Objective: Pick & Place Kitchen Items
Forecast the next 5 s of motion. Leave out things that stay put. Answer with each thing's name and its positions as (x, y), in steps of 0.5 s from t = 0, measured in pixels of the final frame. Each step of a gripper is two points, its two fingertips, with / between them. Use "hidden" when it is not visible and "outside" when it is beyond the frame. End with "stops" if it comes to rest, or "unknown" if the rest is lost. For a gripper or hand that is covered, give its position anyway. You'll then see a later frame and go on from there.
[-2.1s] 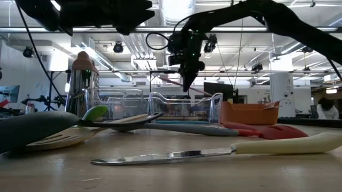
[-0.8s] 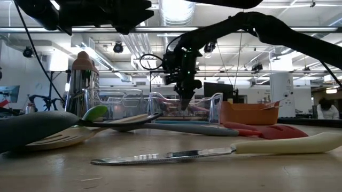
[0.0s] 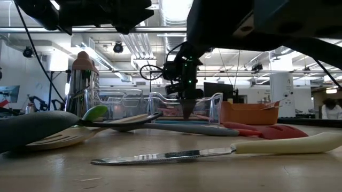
robot's left gripper: (153, 12)/(151, 3) (153, 13)/(151, 5) (153, 13)/(151, 5) (153, 13)/(151, 5) (153, 17)/(151, 8) (153, 24)/(150, 16) (153, 28)/(150, 19) (151, 36)/(148, 27) stops
robot's right gripper: (186, 118)/(186, 118) (184, 118)/(183, 118) (182, 104)/(181, 103) (187, 73)/(187, 73) (196, 48)/(196, 49) (218, 40)/(217, 42) (237, 55)/(238, 59) (231, 88)/(239, 92) (222, 102)/(235, 106) (223, 132)/(237, 131) (229, 136)/(238, 134)

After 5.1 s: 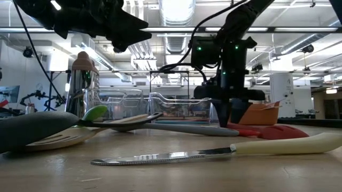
red slotted spoon: (268, 131) (284, 128) (285, 115) (265, 90) (221, 45) (200, 24) (198, 20) (199, 20) (200, 19) (200, 21) (201, 23)
robot's left gripper: (151, 35)/(147, 25) (151, 35)/(147, 25) (151, 35)/(147, 25) (151, 36)/(148, 25) (151, 34)/(149, 20) (163, 18)/(159, 2) (178, 13)/outside (174, 7)/outside (170, 22)/(169, 3) (187, 10)/outside (199, 18)/outside
robot's right gripper: (230, 137)/(238, 135) (234, 130)/(238, 130) (234, 113)/(237, 113) (214, 80)/(218, 82) (190, 19)/(192, 21) outside outside outside outside outside outside

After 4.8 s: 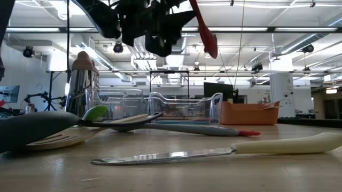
red slotted spoon: (201, 22) (201, 25) (205, 15) (201, 9) (197, 3) (160, 21) (139, 49) (129, 61) (128, 80) (127, 90) (127, 101)
robot's left gripper: (195, 14)/outside (202, 14)/outside (203, 5)/outside (202, 1)/outside outside (173, 29)/(174, 25) (146, 52)/(148, 51) (133, 64)/(135, 63) (132, 83)/(134, 82) (129, 93)/(130, 93) (127, 105)/(129, 105)
robot's right gripper: outside outside outside outside outside (237, 3)/(237, 4) (254, 30)/(255, 30) (262, 43)/(262, 43) stops

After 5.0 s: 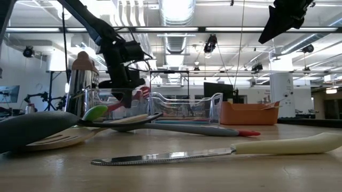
red slotted spoon: (127, 101) (126, 107) stops
robot's left gripper: (127, 105)/(129, 105) (128, 110)/(129, 110) (126, 105)/(132, 105) (125, 86)/(131, 86) (128, 55)/(134, 52) (144, 11)/(148, 2) (147, 6)/outside (147, 23)/(146, 15) (143, 37)/(141, 32) (139, 49)/(138, 45) (141, 54)/(142, 53)
robot's right gripper: (260, 42)/(260, 42) (260, 42)/(260, 42) (260, 42)/(260, 42) (260, 42)/(260, 42) (258, 41)/(258, 41) (258, 40)/(258, 41) (259, 41)/(259, 42) (257, 25)/(257, 26) (266, 14)/(266, 16) (296, 13)/(295, 16) outside

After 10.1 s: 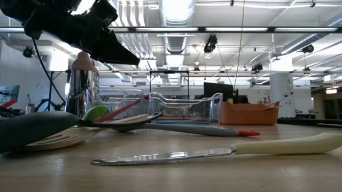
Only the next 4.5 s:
cream-handled knife: (340, 126) (336, 125) (332, 125) (303, 121) (299, 118) (295, 117) (292, 115) (291, 114) (285, 112) (285, 112)
robot's left gripper: (139, 62)/(139, 60) (141, 60)/(141, 58) (140, 62)/(139, 57) (147, 75)/(147, 67) (183, 79)/(179, 74) (207, 94)/(204, 95) (214, 94)/(209, 109) (223, 93)/(215, 113) (231, 99)/(223, 120) (232, 102)/(230, 107)
robot's right gripper: outside outside outside outside outside outside outside outside outside outside/(341, 131)

